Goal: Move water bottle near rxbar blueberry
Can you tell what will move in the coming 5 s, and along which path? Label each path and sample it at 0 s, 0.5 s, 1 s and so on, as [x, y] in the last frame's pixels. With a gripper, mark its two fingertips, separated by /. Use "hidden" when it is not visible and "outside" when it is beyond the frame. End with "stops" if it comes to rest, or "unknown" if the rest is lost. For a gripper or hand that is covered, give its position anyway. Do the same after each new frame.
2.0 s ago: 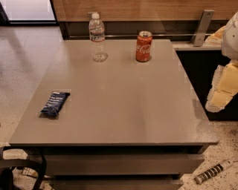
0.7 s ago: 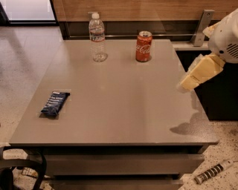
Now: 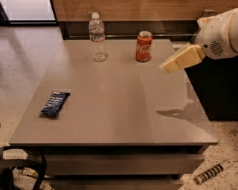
robot gripper: [162, 69]/[199, 22] [150, 57]/[192, 12] [146, 52]/[191, 6] [140, 46]/[187, 4] [128, 33]/[176, 1] [115, 25]/[163, 0] [103, 24]/[147, 0] [94, 26]/[134, 4] [90, 27]/[130, 6] [90, 28]/[128, 9] [90, 34]/[126, 17]

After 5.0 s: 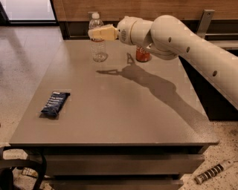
clear plastic water bottle: [97, 38] [97, 38] [97, 38] [97, 38] [97, 38] [95, 39] [94, 39] [93, 38] [97, 33] [100, 33] [97, 42]
robot gripper: [90, 34]/[126, 17] [87, 36]/[122, 21] [83, 38]/[116, 25] [82, 38]/[111, 27] [84, 36]/[100, 29] [86, 35]/[97, 30] [86, 35]/[94, 30] [85, 34]/[94, 29] [88, 30]/[98, 24] [90, 30]/[101, 23] [86, 39]/[97, 30]

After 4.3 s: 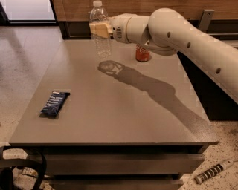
clear plastic water bottle: [101, 30] [98, 39] [95, 47] [90, 57] [81, 70] [78, 74] [77, 78] [77, 80] [78, 81] stops
robot gripper: [91, 27]/[102, 20] [87, 36]/[98, 27] [84, 45]/[95, 35] [78, 55]/[90, 43] [69, 68]/[82, 53] [67, 72]/[80, 58] [65, 77]/[78, 62] [66, 79]/[79, 66] [66, 81]/[80, 68] stops

